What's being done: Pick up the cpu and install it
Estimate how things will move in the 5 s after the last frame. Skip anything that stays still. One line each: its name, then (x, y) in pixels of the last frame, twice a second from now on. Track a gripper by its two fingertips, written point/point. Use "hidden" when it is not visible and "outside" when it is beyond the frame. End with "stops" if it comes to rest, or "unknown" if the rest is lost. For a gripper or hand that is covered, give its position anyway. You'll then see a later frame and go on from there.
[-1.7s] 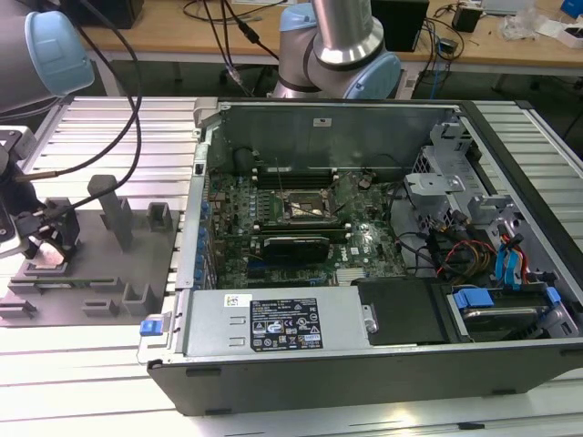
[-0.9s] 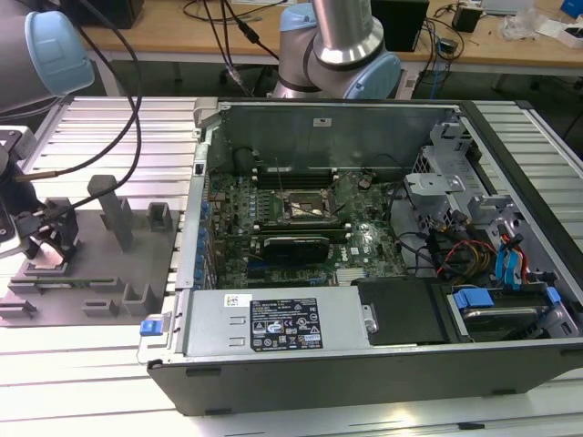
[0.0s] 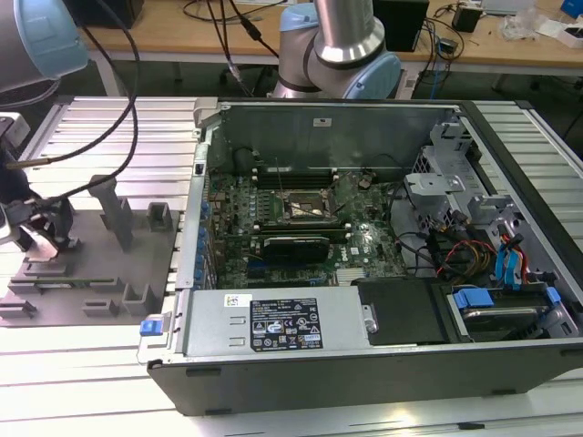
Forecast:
silver square CPU: (42, 248) (35, 240) (28, 232) (22, 224) (16, 217) (11, 210) (3, 198) hidden hidden hidden hidden
gripper: (69, 252)/(40, 252) (64, 244)/(33, 244) (57, 234)/(25, 234) (52, 228)/(20, 227) (48, 221)/(15, 221) (42, 212)/(8, 212) (35, 202)/outside (30, 194)/outside (22, 183)/outside (16, 174)/outside (9, 164)/outside

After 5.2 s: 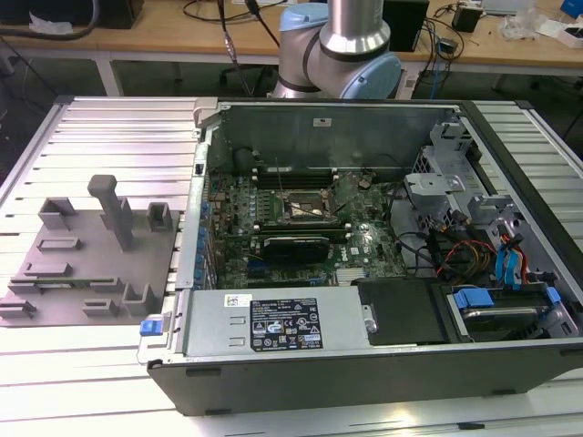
gripper: (6, 158)/outside outside outside outside outside outside (0, 126)/outside (9, 126)/outside (18, 126)/outside (27, 126)/outside (36, 125)/outside

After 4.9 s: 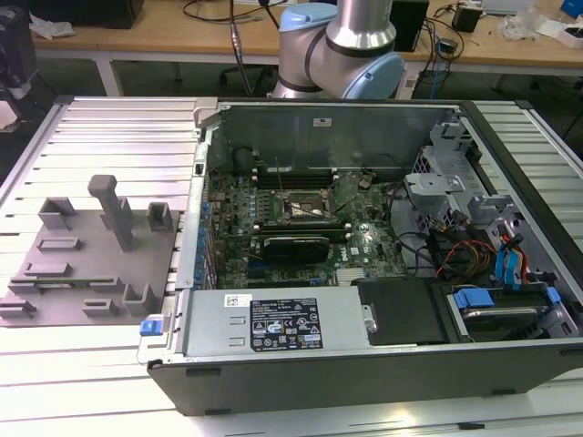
silver square CPU: (0, 117) (9, 117) (19, 117) (30, 117) (47, 117) (58, 117) (73, 117) (90, 117) (107, 117) (121, 117) (135, 117)
gripper: (34, 125)/outside (44, 125)/(1, 125) (54, 125)/(12, 125) (69, 125)/(27, 125) (82, 125)/(40, 124) (94, 125)/(52, 124) (105, 125)/(63, 124) (122, 124)/(80, 124) (137, 124)/(96, 124) (150, 124)/(109, 124) (162, 124)/(121, 124)

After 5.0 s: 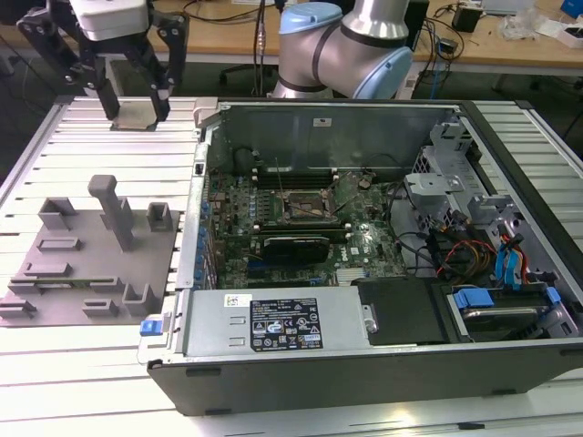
silver square CPU: (135, 117) (150, 116) (164, 116) (178, 116) (191, 116) (208, 116) (228, 116) (242, 116) (256, 116) (271, 117) (291, 117)
gripper: (162, 124)/(121, 124) (177, 124)/(136, 123) (190, 124)/(150, 123) (203, 124)/(162, 123) (216, 123)/(175, 123) (232, 123)/(192, 123) (250, 123)/(210, 123) (263, 123)/(223, 122) (276, 123)/(236, 122) (291, 123)/(251, 122) (304, 122)/(265, 122)

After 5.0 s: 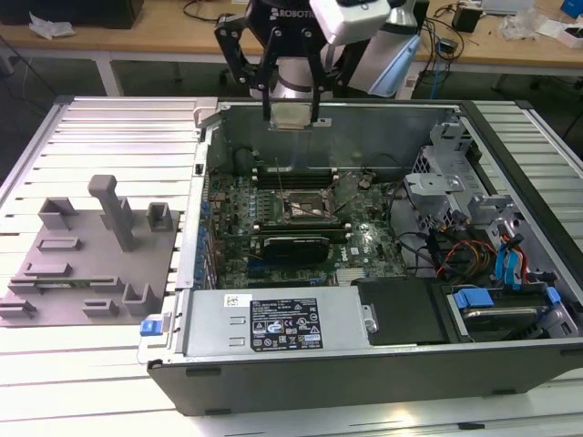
silver square CPU: (291, 117) (306, 117) (313, 117) (321, 117) (322, 117) (322, 117) (320, 120) (318, 123) (319, 125) stops
gripper: (304, 122)/(265, 122) (324, 122)/(285, 122) (333, 122)/(294, 121) (339, 122)/(300, 121) (340, 122)/(301, 122) (340, 123)/(301, 122) (337, 124)/(300, 123) (335, 127)/(299, 126) (336, 130)/(300, 129) stops

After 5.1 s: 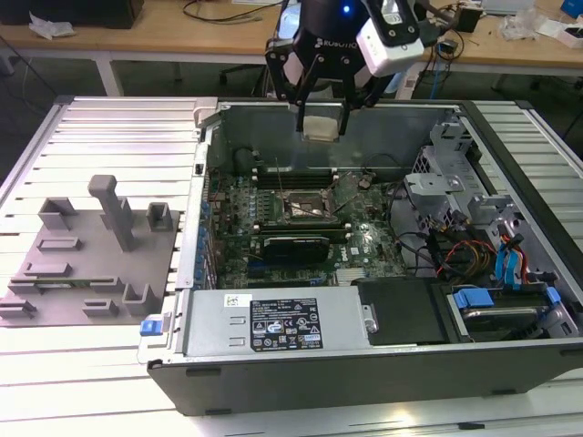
silver square CPU: (321, 129) (319, 132) (318, 135) (317, 138) (318, 140) (318, 143) (318, 147) (317, 152) (315, 157) (316, 160) (317, 163)
gripper: (337, 134)/(302, 132) (335, 137)/(301, 134) (332, 140)/(299, 137) (332, 142)/(299, 139) (332, 144)/(300, 141) (333, 146)/(301, 143) (333, 150)/(301, 147) (331, 158)/(300, 155) (330, 161)/(299, 159) (330, 162)/(300, 161) (333, 164)/(303, 165)

